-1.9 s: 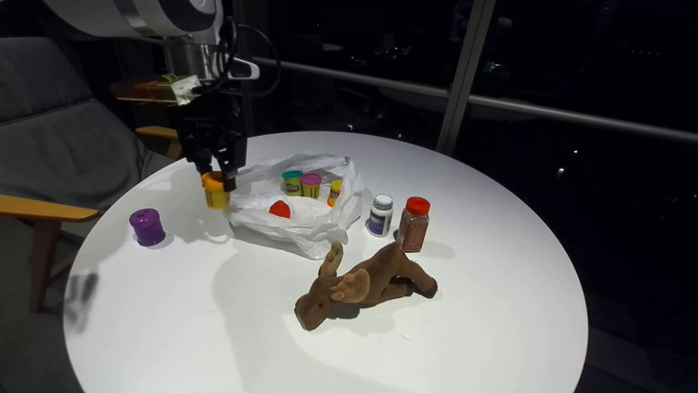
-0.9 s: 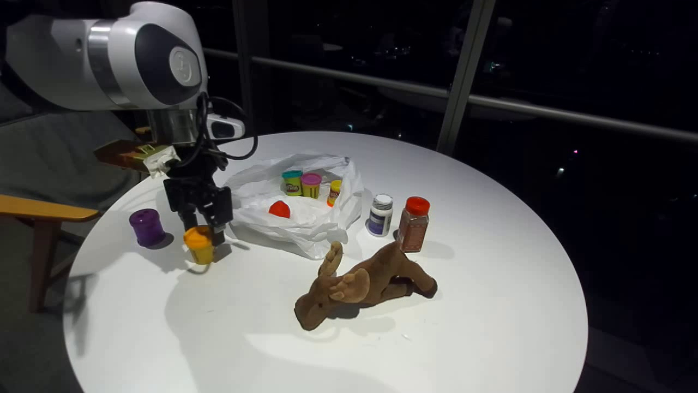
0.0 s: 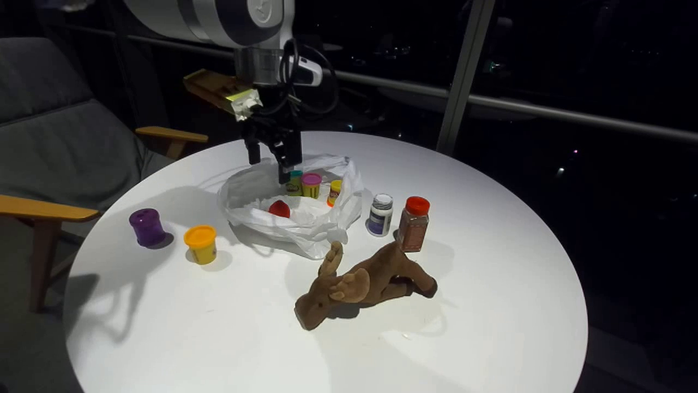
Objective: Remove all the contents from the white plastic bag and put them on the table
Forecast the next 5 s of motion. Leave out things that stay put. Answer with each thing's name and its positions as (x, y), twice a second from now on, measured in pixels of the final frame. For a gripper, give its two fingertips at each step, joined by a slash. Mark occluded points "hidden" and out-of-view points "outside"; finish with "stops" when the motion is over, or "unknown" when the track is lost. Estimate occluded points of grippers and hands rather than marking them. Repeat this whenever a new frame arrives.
red ball: (279, 211) (279, 211) (279, 211) (279, 211) (280, 209) (290, 177) (282, 183) (281, 214) (283, 251) (286, 287) (277, 292)
gripper: (284, 182)/(256, 164) (290, 199)/(262, 181) (286, 209)/(257, 193) (294, 218)/(264, 204) (291, 217)/(273, 209) (301, 183)/(286, 176) (296, 183)/(281, 174) (282, 235)/(266, 223) (299, 276)/(279, 261) (317, 254)/(281, 234) (298, 172)/(266, 154)

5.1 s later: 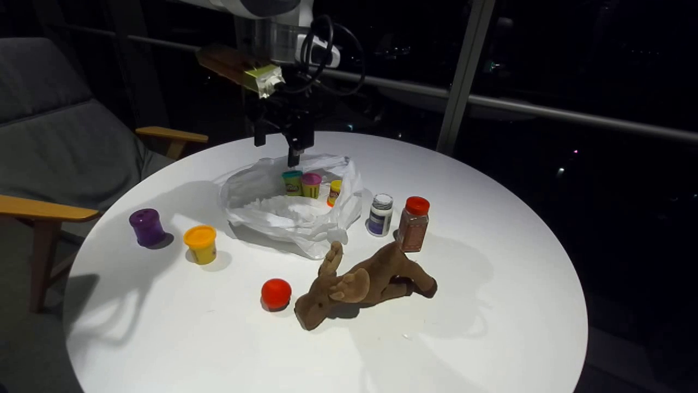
Play-Doh tub with teal lid: (292, 183) (292, 183) (292, 183) (292, 183) (292, 184) (292, 184) (296, 181) (300, 176) (300, 158) (286, 161) (255, 214)
Play-Doh tub with pink lid: (311, 187) (311, 187) (311, 187) (311, 187) (311, 187) (311, 187) (315, 187) (318, 188) (312, 198) stops
gripper: (293, 166)/(262, 147) (293, 190)/(261, 175) (298, 182)/(266, 175) (311, 179)/(278, 175) (313, 178)/(279, 177) (308, 177)/(276, 177) (304, 176)/(285, 177) (311, 169)/(291, 171) (313, 153)/(294, 153) (301, 148)/(280, 145) (267, 218)/(245, 210)

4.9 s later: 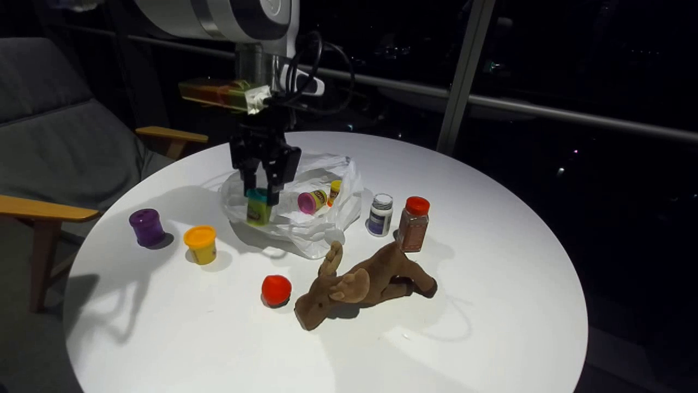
Play-Doh tub with teal lid: (260, 206) (223, 264) (217, 269) (212, 277) stops
Play-Doh tub with pink lid: (312, 201) (312, 201) (312, 201) (312, 201) (312, 201) (312, 201) (312, 201) (312, 202) (313, 202) (313, 191) (310, 176)
gripper: (273, 205)/(252, 197) (237, 267)/(214, 255) (231, 262)/(207, 252) (237, 250)/(196, 231) (263, 169)/(229, 149) (285, 177)/(251, 161) (310, 192)/(276, 182) (325, 197)/(292, 189) (325, 202)/(302, 197) (322, 202)/(308, 198) (323, 170)/(308, 167)

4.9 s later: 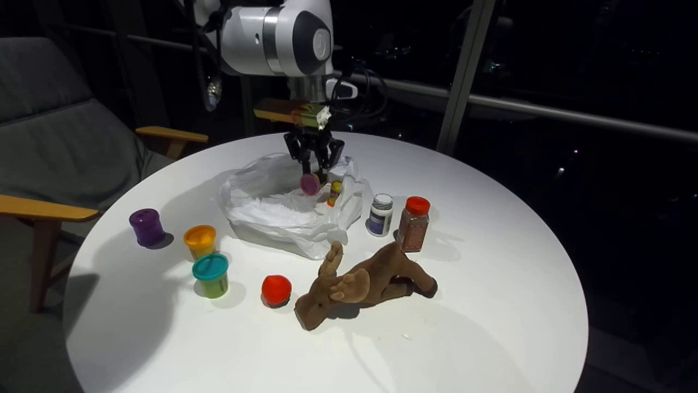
Play-Doh tub with pink lid: (313, 182) (302, 160) (238, 194) (213, 218) (216, 231) (230, 242) (253, 256) (226, 279) (214, 274) (222, 253) (222, 255)
gripper: (323, 182)/(309, 178) (313, 158)/(298, 154) (259, 187)/(248, 180) (139, 252)/(144, 237) (77, 261)/(93, 239) (235, 249)/(239, 227) (263, 258)/(258, 236) (234, 291)/(222, 269) (228, 286)/(212, 269) (236, 255)/(219, 241) (236, 255)/(219, 241)

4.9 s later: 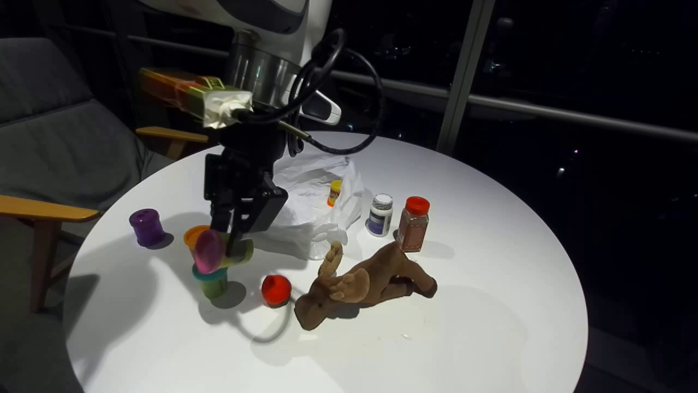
Play-Doh tub with pink lid: (222, 250) (222, 286) (222, 322) (231, 347) (233, 349) (235, 350) (242, 359) (234, 349) (241, 358) stops
gripper: (236, 255)/(219, 241) (227, 274)/(211, 258) (225, 323)/(210, 305) (242, 343)/(223, 318) (259, 287)/(230, 255) (265, 211)/(236, 189) (290, 197)/(262, 179) (316, 199)/(290, 182) (332, 203)/(309, 183) (321, 192)/(300, 172) (316, 210)/(295, 190)

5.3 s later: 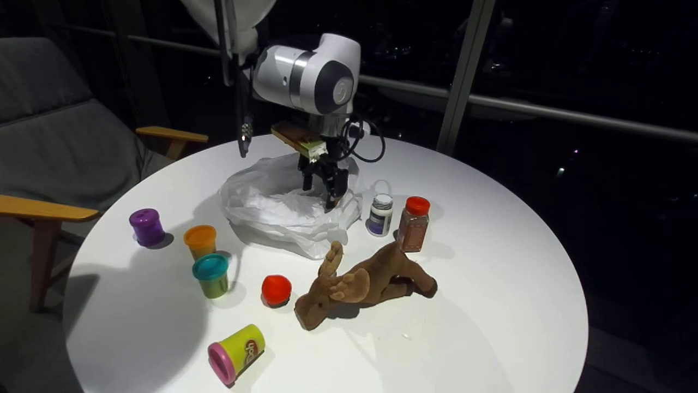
small yellow tub with dark orange lid: hidden hidden (331, 193) (328, 190) (324, 188) (299, 170) (242, 181) (174, 182) (176, 185) (179, 183) (182, 190)
gripper: (330, 208)/(308, 192) (341, 203)/(320, 190) (341, 203)/(331, 196) (345, 201)/(336, 196) (326, 193)/(317, 188) (304, 174)/(294, 169) (243, 186)/(232, 180) (176, 186)/(163, 179) (178, 191)/(165, 185) (183, 187)/(170, 182) (189, 196)/(172, 189)

